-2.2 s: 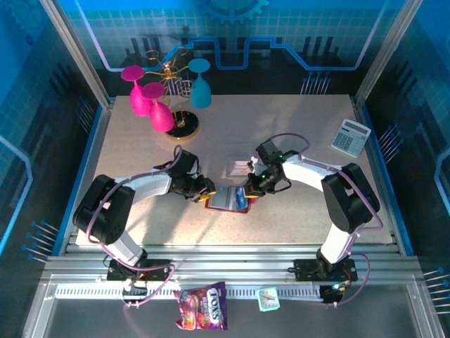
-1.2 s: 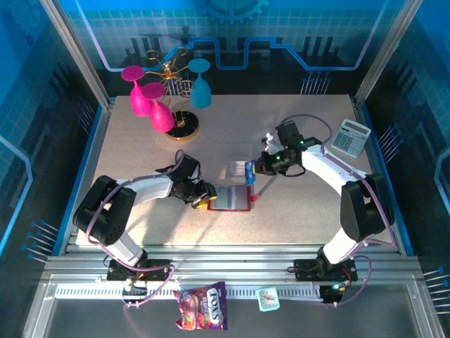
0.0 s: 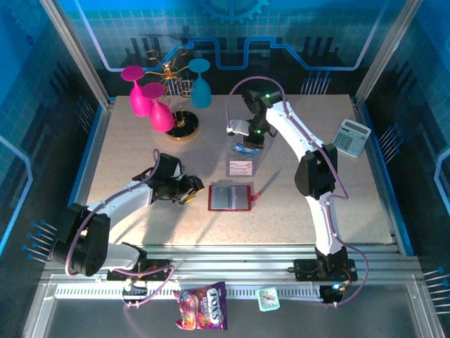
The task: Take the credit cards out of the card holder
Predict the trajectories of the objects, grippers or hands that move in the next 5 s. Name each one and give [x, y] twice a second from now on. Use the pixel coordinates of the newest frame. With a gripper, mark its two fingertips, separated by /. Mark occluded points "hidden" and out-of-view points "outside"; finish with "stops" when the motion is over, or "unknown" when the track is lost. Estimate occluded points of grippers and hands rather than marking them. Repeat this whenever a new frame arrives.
blue credit card: [245, 149] [244, 150] [243, 150] [242, 153] [241, 156] stops
robot's right gripper: [247, 148]/[247, 148] [245, 154]/[245, 153] [244, 155]/[244, 149] [240, 157]/[241, 149] [239, 160]/[241, 152] [240, 145]/[243, 136] [239, 145]/[242, 135] [239, 152]/[241, 143] [239, 154]/[241, 145] [238, 148]/[240, 138] [237, 151]/[239, 142]

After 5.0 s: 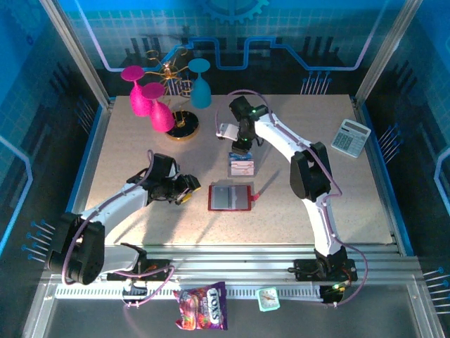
robot's left gripper: [191, 195]/[199, 188] [194, 195]/[202, 188] [200, 195]/[208, 188] [208, 196]/[210, 194] [208, 201]/[209, 201] [209, 202]/[210, 201] [209, 202]/[210, 201] [209, 199]/[211, 197] [215, 198]/[218, 195] [217, 199]/[222, 195] [219, 198]/[224, 194]
robot's right gripper: [237, 151]/[239, 142] [231, 154]/[235, 149] [233, 176]/[233, 176] [223, 193]/[223, 193] [220, 197]/[220, 197] [221, 198]/[221, 198] [222, 197]/[226, 198] [223, 197]/[228, 198] stops

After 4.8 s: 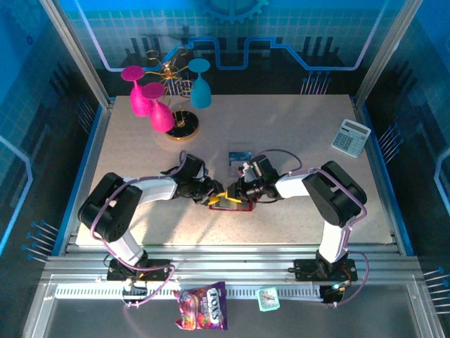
robot's left gripper: [219, 199]/[224, 194] [221, 198]/[225, 193] [224, 191]/[231, 185] [240, 191]/[248, 184] [244, 194]/[253, 188] [231, 189]/[240, 181] [219, 189]/[227, 181] [215, 192]/[224, 184] [215, 191]/[222, 185] [213, 189]/[216, 187] [212, 194]/[214, 193]
robot's right gripper: [226, 197]/[229, 198] [229, 193]/[232, 194] [246, 182]/[250, 184] [261, 188]/[266, 190] [261, 194]/[267, 197] [260, 195]/[261, 195] [256, 188]/[256, 188] [254, 192]/[254, 193] [253, 190]/[258, 192] [230, 184]/[234, 185] [223, 191]/[228, 193]

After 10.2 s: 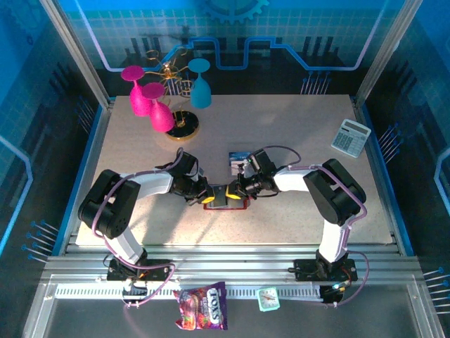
black credit card: [221, 196] [225, 195] [229, 195] [231, 193] [234, 190] [238, 185] [243, 172] [244, 162] [242, 147] stops
robot's left gripper: [212, 199]/[213, 198] [212, 198]/[213, 198] [210, 196]/[213, 194] [211, 195]/[214, 194] [211, 193]/[214, 191] [211, 189]/[214, 186] [210, 187]/[213, 184] [206, 189]/[209, 187] [203, 189]/[207, 186] stops
robot's right gripper: [227, 194]/[228, 195] [237, 194]/[238, 194] [239, 193]/[239, 194] [233, 195]/[235, 196] [235, 195]/[236, 195] [244, 182]/[244, 182] [248, 175]/[249, 175] [249, 162]/[249, 161] [245, 143]/[245, 142] [246, 145]/[246, 144] [244, 142]/[244, 141]

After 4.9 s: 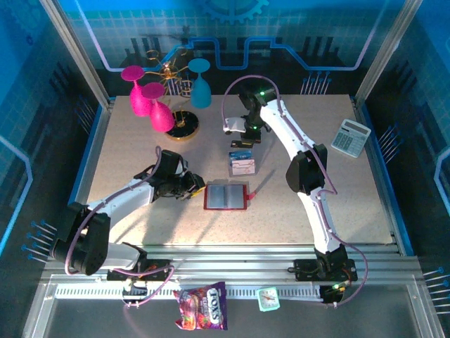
robot's right gripper: [245, 142]/[245, 142] [243, 142]/[243, 141] [244, 148]/[244, 147] [245, 147]/[245, 142] [244, 141]/[245, 135] [244, 136]/[245, 129] [243, 140]/[245, 133] [243, 142]/[245, 135] [241, 143]/[243, 136] [230, 152]/[234, 147] [223, 178]/[225, 177]

